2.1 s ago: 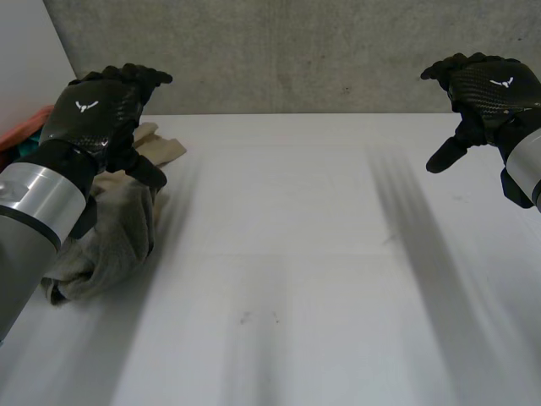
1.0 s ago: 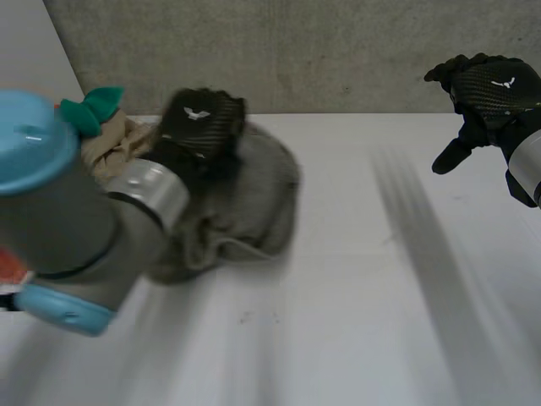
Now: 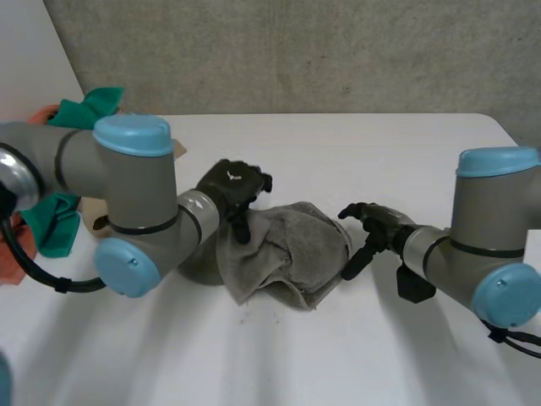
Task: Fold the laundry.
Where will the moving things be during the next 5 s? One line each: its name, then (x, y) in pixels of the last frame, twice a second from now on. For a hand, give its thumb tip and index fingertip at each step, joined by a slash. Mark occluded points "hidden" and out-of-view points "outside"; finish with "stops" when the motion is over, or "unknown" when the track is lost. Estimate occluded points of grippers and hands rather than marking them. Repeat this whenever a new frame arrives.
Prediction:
gray towel: (270, 252) (275, 173) (281, 210) (284, 238) (277, 233) (268, 223) (258, 193) (265, 189) (287, 197) (303, 178) (310, 136)
left robot hand: (243, 240)/(269, 188) (222, 110)/(234, 72) (218, 163)/(236, 107) (215, 206)/(237, 139) (219, 206)/(237, 158) (219, 192)/(232, 160) (212, 139)/(222, 104) (224, 134)/(231, 98) (197, 149)/(205, 113) (188, 127)/(194, 94) (198, 104)/(203, 74)
right robot hand: (346, 276)/(340, 216) (365, 118)/(355, 93) (357, 176)/(345, 148) (351, 220)/(336, 190) (353, 215)/(336, 182) (363, 219)/(349, 179) (387, 258)/(390, 195) (361, 259)/(360, 204) (430, 203)/(418, 169) (469, 135)/(453, 110) (456, 107)/(444, 79)

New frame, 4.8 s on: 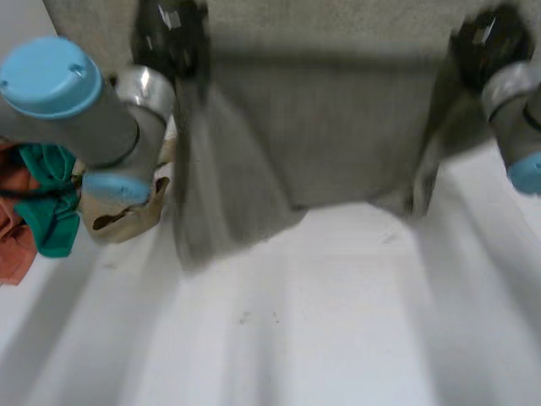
gray towel: (309, 144) (313, 125) (317, 187) (318, 197) (324, 232) (332, 168) (334, 174) (334, 197) (334, 220) (334, 225) (334, 224)
left robot hand: (200, 80)/(203, 51) (196, 140)/(202, 108) (199, 195)/(208, 164) (192, 208)/(202, 179) (182, 262)/(194, 238) (189, 135)/(197, 107) (196, 134)/(202, 107) (201, 165)/(207, 139) (207, 195)/(213, 171) (215, 183)/(220, 151) (215, 184)/(221, 142)
right robot hand: (464, 83)/(453, 53) (445, 142)/(429, 117) (409, 232)/(414, 194) (426, 242)/(426, 223) (486, 274)/(462, 249) (480, 132)/(466, 107) (471, 126)/(459, 103) (463, 154)/(450, 132) (454, 182)/(441, 162) (464, 187)/(445, 138) (478, 219)/(464, 178)

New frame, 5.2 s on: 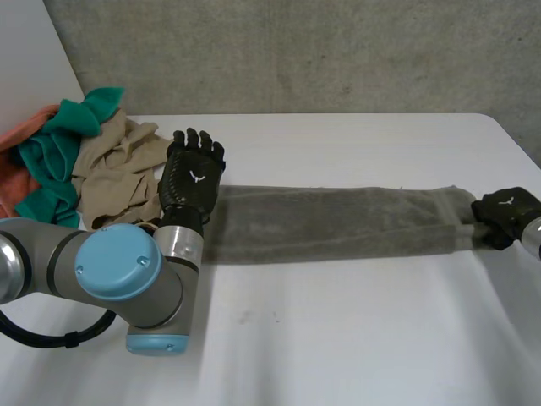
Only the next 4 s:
gray towel: (334, 224) (376, 231) (330, 233) (330, 233) (325, 232) (322, 235) (319, 238) (315, 240) (313, 240)
left robot hand: (213, 190)/(219, 145) (200, 178)/(205, 129) (203, 175)/(209, 125) (292, 220)/(317, 160) (239, 220)/(245, 167) (258, 224)/(269, 165) (278, 229)/(293, 163) (282, 245)/(301, 176) (271, 264)/(292, 199)
right robot hand: (484, 241)/(475, 216) (516, 173)/(497, 148) (269, 256)/(228, 212) (402, 273)/(377, 208) (407, 260)/(391, 230) (391, 250)/(373, 208) (374, 241)/(354, 186) (362, 242)/(341, 180) (360, 251)/(337, 192)

